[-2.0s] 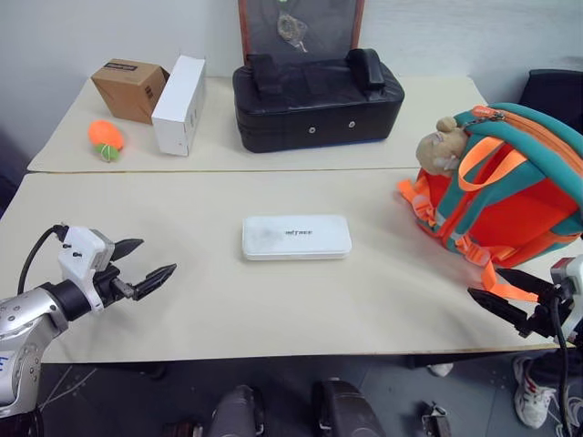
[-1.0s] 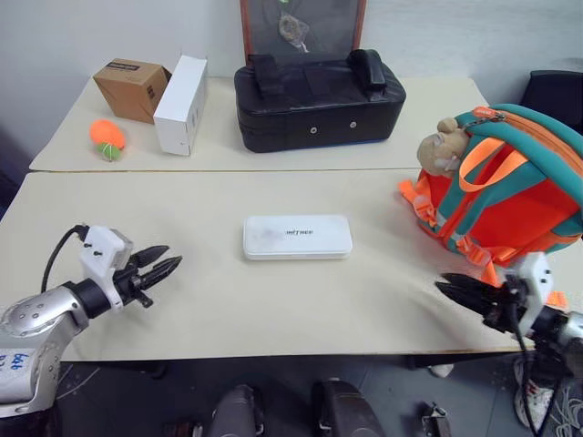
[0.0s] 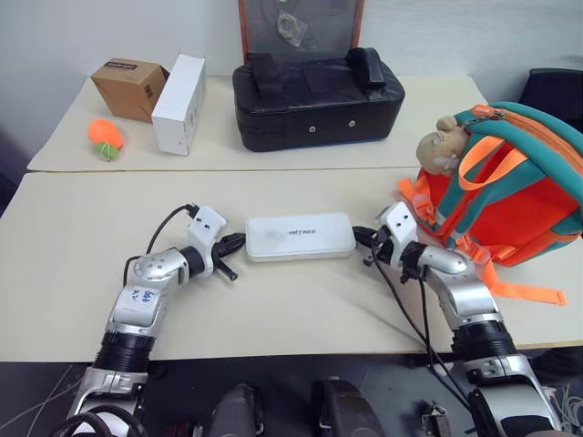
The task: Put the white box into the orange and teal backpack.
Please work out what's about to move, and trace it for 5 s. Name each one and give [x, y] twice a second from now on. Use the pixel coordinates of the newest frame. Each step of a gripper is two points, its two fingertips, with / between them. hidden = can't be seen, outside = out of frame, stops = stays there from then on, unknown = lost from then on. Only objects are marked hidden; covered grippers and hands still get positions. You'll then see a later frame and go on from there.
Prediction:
flat white Unitree box: [301, 237] [298, 255] [301, 263] [302, 263] [305, 262] [302, 251] [284, 217] [264, 177] [262, 169] [254, 162] [256, 146]
orange and teal backpack: [506, 188] [506, 188] [506, 188] [506, 188] [506, 188] [506, 188] [506, 188] [506, 186] [506, 180] [495, 191] [448, 239]
tan plush hamster keychain: [442, 148] [442, 148] [442, 148] [442, 148] [442, 148] [442, 148] [442, 148] [443, 145] [445, 135] [433, 158] [391, 235]
left gripper: [249, 238]/[246, 235] [245, 263]/[242, 260] [220, 274]/[217, 273] [243, 275]/[237, 280] [269, 266]/[261, 275] [290, 257]/[283, 265] [271, 229]/[266, 238] [254, 198]/[251, 207] [254, 189]/[250, 198] [247, 182]/[243, 191] [243, 168]/[239, 174]
right gripper: [348, 230]/[351, 228] [355, 255]/[356, 252] [368, 255]/[370, 252] [359, 247]/[360, 244] [354, 251]/[356, 248] [362, 255]/[365, 251] [401, 249]/[414, 241] [441, 218]/[479, 209] [424, 186]/[463, 177] [424, 217]/[463, 197] [446, 314]/[487, 262]

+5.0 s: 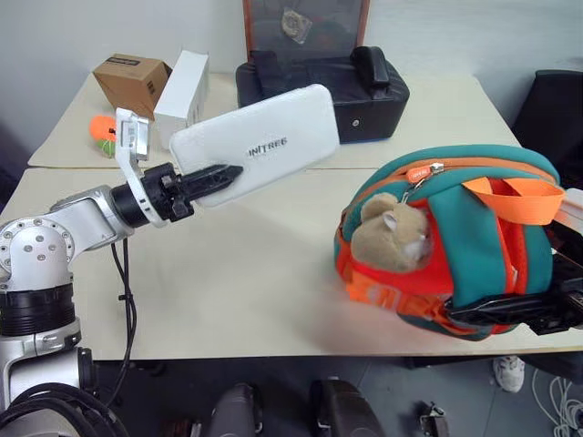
flat white Unitree box: [256, 146] [295, 178] [299, 202] [368, 208] hidden hidden hidden hidden hidden hidden hidden
orange and teal backpack: [448, 239] [448, 246] [448, 251] [451, 253] [445, 250] [432, 247] [428, 241] [428, 237] [426, 234] [411, 225] [410, 223]
tan plush hamster keychain: [391, 235] [391, 239] [396, 257] [390, 257] [381, 256] [368, 256] [364, 250] [367, 242] [352, 194] [264, 194] [266, 224]
left gripper: [243, 168]/[239, 174] [272, 199]/[266, 190] [269, 221]/[266, 199] [343, 221]/[343, 198] [401, 250]/[406, 229] [346, 194]/[342, 143] [358, 265]/[362, 204] [376, 270]/[373, 223] [350, 208]/[344, 174] [262, 207]/[261, 178] [255, 238]/[253, 208]
right gripper: [446, 314]/[487, 262] [435, 320]/[474, 269] [435, 325]/[474, 272] [433, 333]/[472, 280] [416, 323]/[455, 273] [402, 312]/[441, 267] [397, 302]/[434, 258] [393, 294]/[430, 252] [387, 290]/[425, 249] [413, 270]/[448, 240] [433, 278]/[460, 247]

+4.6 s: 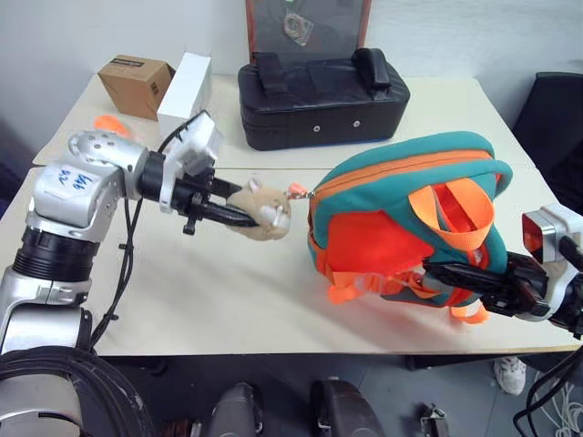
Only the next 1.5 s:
tan plush hamster keychain: [259, 211] [268, 228] [278, 244] [288, 240]
left gripper: [259, 223]/[259, 196] [254, 241]/[252, 211] [249, 259]/[244, 226] [226, 273]/[220, 238]
right gripper: [423, 265]/[457, 237] [436, 281]/[460, 250] [449, 297]/[463, 263] [493, 291]/[499, 257]

